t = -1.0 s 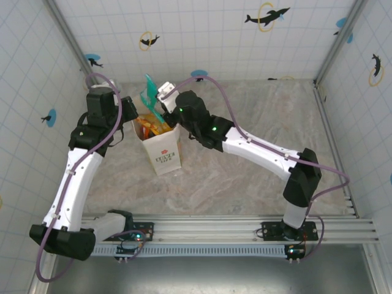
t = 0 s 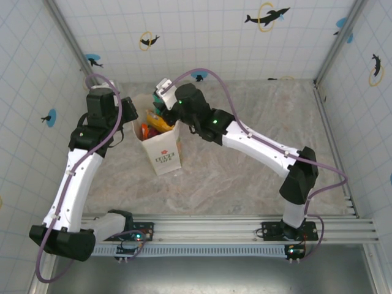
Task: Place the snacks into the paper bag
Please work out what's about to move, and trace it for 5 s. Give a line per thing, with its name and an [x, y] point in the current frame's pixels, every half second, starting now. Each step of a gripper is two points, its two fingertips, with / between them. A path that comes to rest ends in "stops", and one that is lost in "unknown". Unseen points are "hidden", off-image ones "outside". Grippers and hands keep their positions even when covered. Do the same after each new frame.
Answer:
teal snack packet: [162, 105] [164, 109] [165, 109] [167, 109] [174, 111] [180, 112] [191, 112] [204, 112] [217, 113] stops
white paper bag: [158, 135] [158, 135] [158, 135] [160, 134] [165, 133] [169, 131] [180, 130] [191, 130] [203, 129] stops
yellow snack packet: [159, 122] [159, 122] [159, 122] [162, 122] [168, 122] [174, 122] [185, 122] [196, 122] [208, 121] stops
orange snack packet: [145, 132] [145, 132] [145, 132] [147, 131] [153, 130] [158, 128] [168, 127] [179, 127] [191, 126] stops
robot's left gripper: [130, 103]/[130, 103] [130, 103]/[130, 103] [131, 103]/[131, 103] [132, 103]/[132, 103] [131, 101]/[131, 101] [139, 100]/[139, 100] [177, 94]/[177, 94] [180, 102]/[181, 102] [163, 95]/[180, 93] [120, 104]/[144, 97] [111, 149]/[133, 142]
robot's right gripper: [155, 103]/[162, 96] [166, 96]/[177, 89] [178, 90]/[186, 88] [166, 91]/[172, 91] [168, 87]/[169, 87] [186, 92]/[186, 92] [219, 83]/[219, 83] [231, 97]/[232, 97] [232, 95]/[240, 95] [264, 97]/[284, 99] [275, 149]/[295, 155]

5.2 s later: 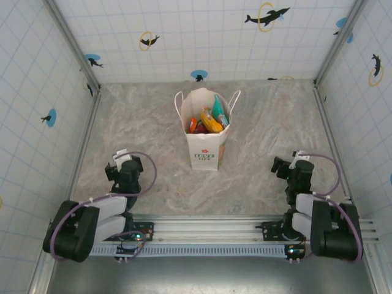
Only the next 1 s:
robot's left gripper: [110, 163]/[131, 156] [108, 154]/[129, 147] [108, 155]/[128, 148]
robot's right gripper: [276, 157]/[296, 162] [276, 150]/[296, 155] [272, 149]/[294, 152]

